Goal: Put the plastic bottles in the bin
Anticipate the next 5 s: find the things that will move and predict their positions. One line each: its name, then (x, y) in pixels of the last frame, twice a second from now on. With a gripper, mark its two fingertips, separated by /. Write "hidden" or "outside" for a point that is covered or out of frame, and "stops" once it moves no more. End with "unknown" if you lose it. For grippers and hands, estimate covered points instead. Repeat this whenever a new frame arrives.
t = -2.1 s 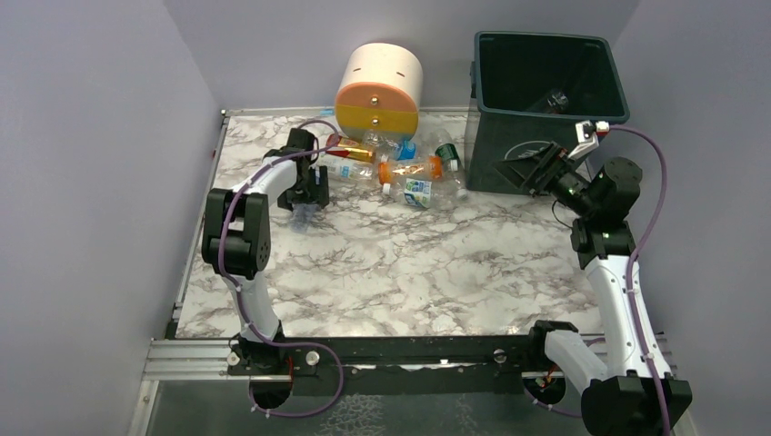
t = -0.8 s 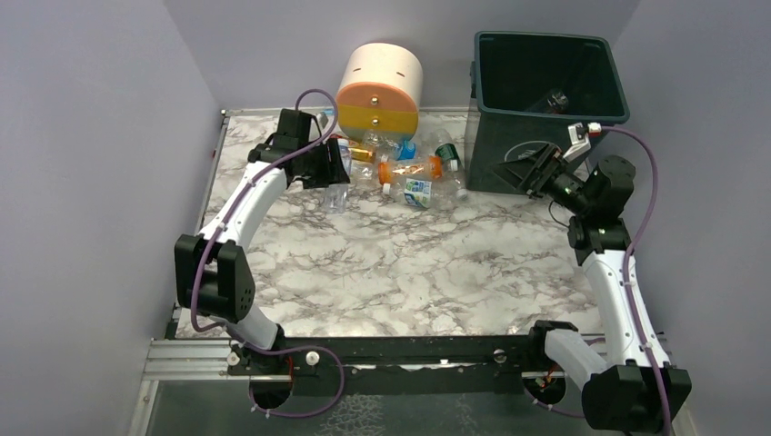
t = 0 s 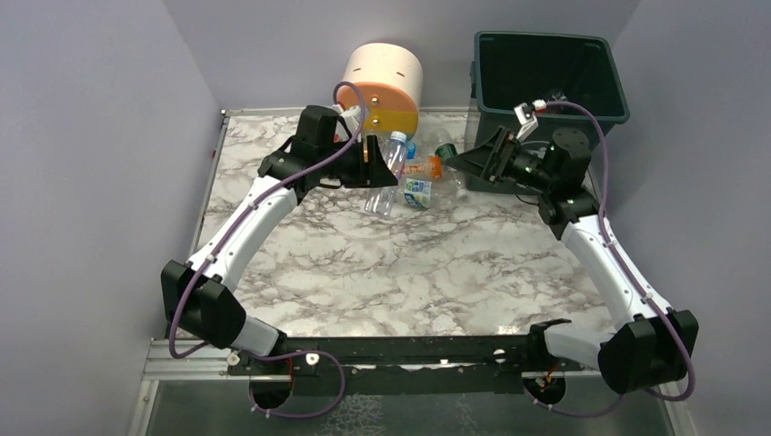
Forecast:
clear bottle with blue cap: (387, 176) (412, 185) (418, 193) (419, 193) (421, 194) (422, 196) (422, 196) (420, 190) (446, 156) (472, 122) (498, 87)
robot's left gripper: (382, 182)/(397, 181) (405, 192)/(419, 194) (412, 197)/(426, 199) (414, 197)/(428, 199) (415, 197)/(429, 200) (414, 197)/(432, 200) (411, 195)/(436, 199) (408, 186)/(433, 192) (391, 172)/(419, 180) (384, 172)/(413, 181) (381, 179)/(411, 188)
robot's right gripper: (448, 160)/(458, 163) (428, 150)/(439, 153) (425, 145)/(433, 146) (424, 146)/(430, 147) (425, 148)/(429, 149) (424, 149)/(427, 149) (423, 150)/(427, 150) (423, 140)/(427, 140) (432, 116)/(437, 116) (478, 65)/(483, 67) (526, 41)/(528, 46)

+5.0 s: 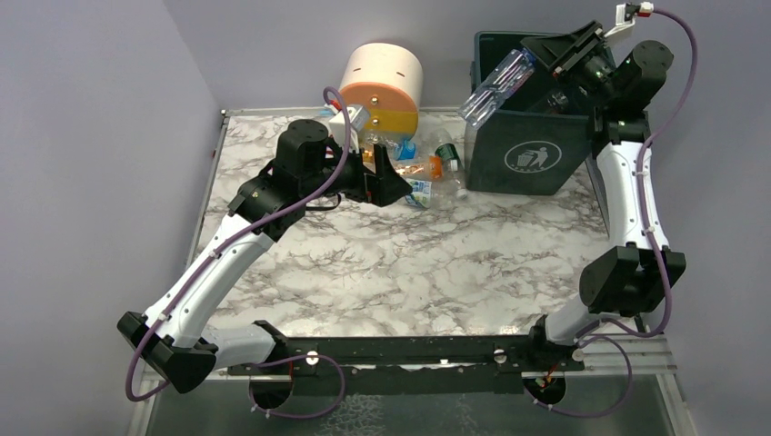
clear bottle with blue cap: (499, 87) (513, 74) (528, 59) (546, 58) (525, 112) (520, 110) (519, 110) hidden (519, 110) stops
robot's left gripper: (381, 179)/(411, 188) (380, 181)/(409, 190) (380, 182)/(409, 192) (379, 185)/(408, 194) (379, 187)/(408, 196) (376, 190)/(407, 195) (381, 195)/(412, 191) (386, 192)/(416, 187) (356, 215)/(388, 210) (343, 225)/(374, 220) (344, 228)/(375, 225)
robot's right gripper: (525, 41)/(528, 46) (548, 50)/(547, 56) (571, 20)/(571, 26) (587, 19)/(591, 25) (584, 22)/(595, 36) (565, 41)/(579, 60) (527, 101)/(545, 104) (455, 153)/(476, 152) (421, 167)/(450, 155) (419, 175)/(443, 153) (414, 185)/(430, 159)

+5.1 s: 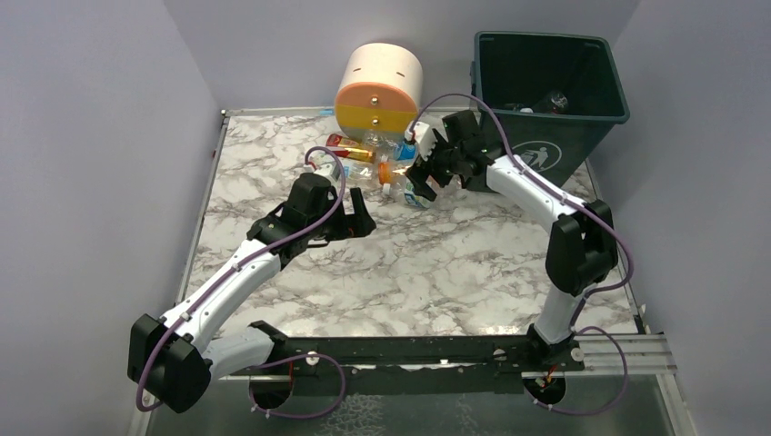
clear bottle with blue-green label and white cap: (423, 193) (423, 193) (423, 193) (421, 198) (416, 201) (410, 180) (405, 154) (406, 112) (416, 71) (445, 26) (489, 22)
robot's right gripper: (414, 192)/(429, 165) (412, 199)/(424, 173) (413, 203)/(424, 177) (409, 210)/(419, 186) (409, 216)/(417, 199) (404, 206)/(413, 188) (399, 167)/(411, 147) (397, 128)/(411, 105) (406, 88)/(425, 64) (430, 34)/(459, 14) (498, 11)/(530, 2)

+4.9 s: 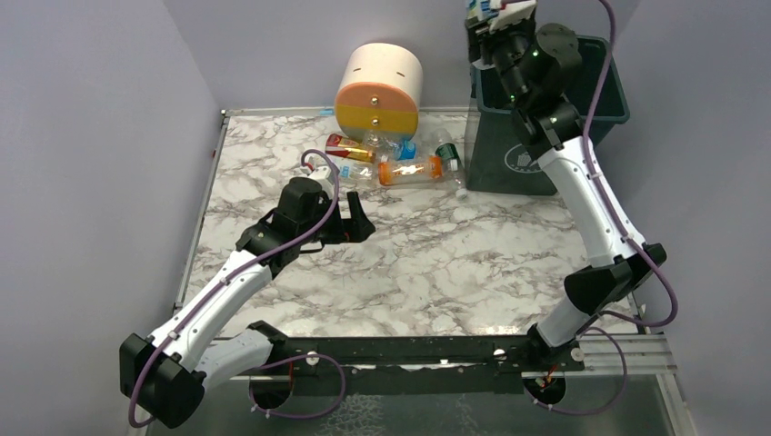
clear bottle with blue-green label and white cap: (481, 20) (513, 26) (505, 43) (499, 70) (494, 96) (493, 104) stops
robot's left gripper: (343, 229)/(374, 228) (343, 229)/(374, 229) (342, 230)/(373, 229) (342, 230)/(373, 230) (343, 229)/(374, 229) (364, 191)/(395, 196) (376, 169)/(405, 181) (389, 159)/(411, 182) (387, 162)/(406, 186) (389, 168)/(402, 185) (380, 181)/(394, 196)
robot's right gripper: (473, 17)/(504, 4) (506, 20)/(536, 13) (493, 44)/(519, 38) (485, 47)/(522, 40) (486, 51)/(526, 44) (480, 110)/(516, 105) (479, 165)/(511, 157) (475, 185)/(504, 177) (473, 189)/(502, 181) (469, 195)/(498, 188) (469, 195)/(496, 188)

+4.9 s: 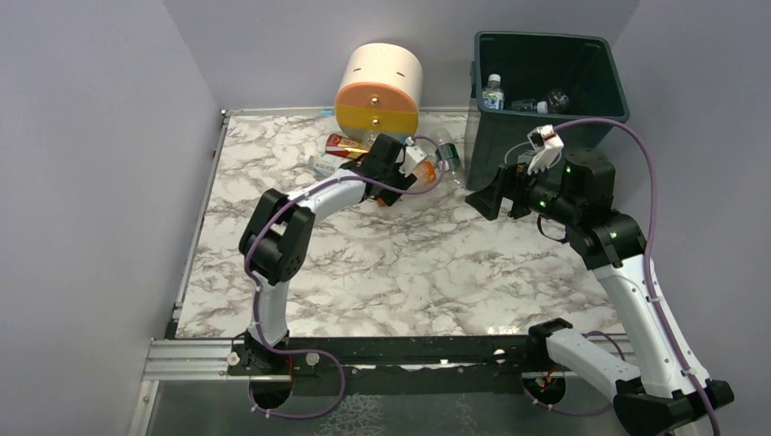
orange bottle with white cap: (410, 182) (405, 187) (407, 184) (412, 187) (414, 189) (414, 189) (414, 189) (414, 188) (413, 188) (409, 177) (407, 155)
robot's left gripper: (382, 180)/(395, 195) (374, 190)/(390, 203) (373, 194)/(391, 206) (381, 201)/(398, 210) (385, 204)/(401, 212) (386, 204)/(402, 212) (386, 204)/(402, 212) (386, 204)/(404, 213) (382, 203)/(408, 216) (377, 193)/(404, 207) (368, 184)/(396, 200)
robot's right gripper: (468, 195)/(496, 188) (467, 198)/(493, 191) (459, 196)/(483, 193) (448, 189)/(466, 190) (432, 182)/(446, 185) (418, 175)/(434, 179) (413, 166)/(428, 171) (414, 164)/(425, 168) (413, 163)/(424, 167) (412, 164)/(423, 167) (408, 129)/(419, 131)

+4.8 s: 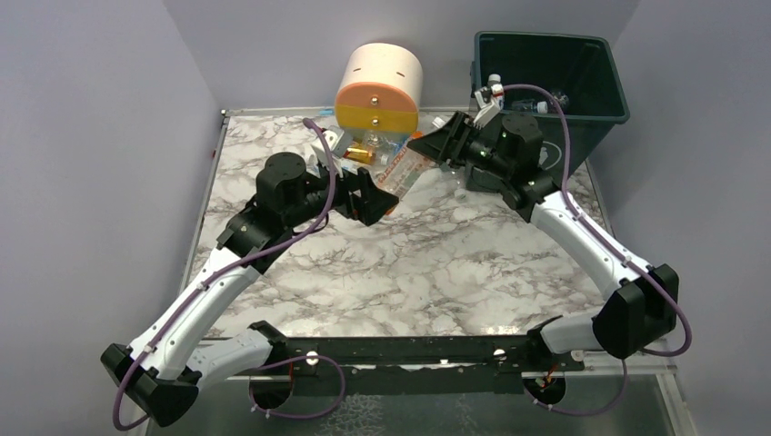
orange bottle with white cap: (406, 169) (408, 125) (470, 86) (524, 74) (554, 72) (563, 80) (557, 100) (535, 108) stops
robot's left gripper: (370, 182)/(398, 198) (366, 184)/(394, 201) (366, 185)/(394, 201) (366, 185)/(394, 201) (366, 186)/(394, 202) (366, 187)/(394, 203) (366, 187)/(394, 204) (366, 187)/(394, 204) (367, 188)/(395, 203) (361, 183)/(393, 192) (334, 172)/(367, 167)
robot's right gripper: (410, 144)/(421, 146) (420, 97)/(432, 100) (485, 59)/(494, 67) (546, 47)/(548, 58) (596, 48)/(594, 61) (595, 47)/(593, 61) (595, 43)/(594, 61) (594, 43)/(593, 63) (577, 41)/(576, 58) (478, 79)/(484, 79) (468, 142)/(475, 139)

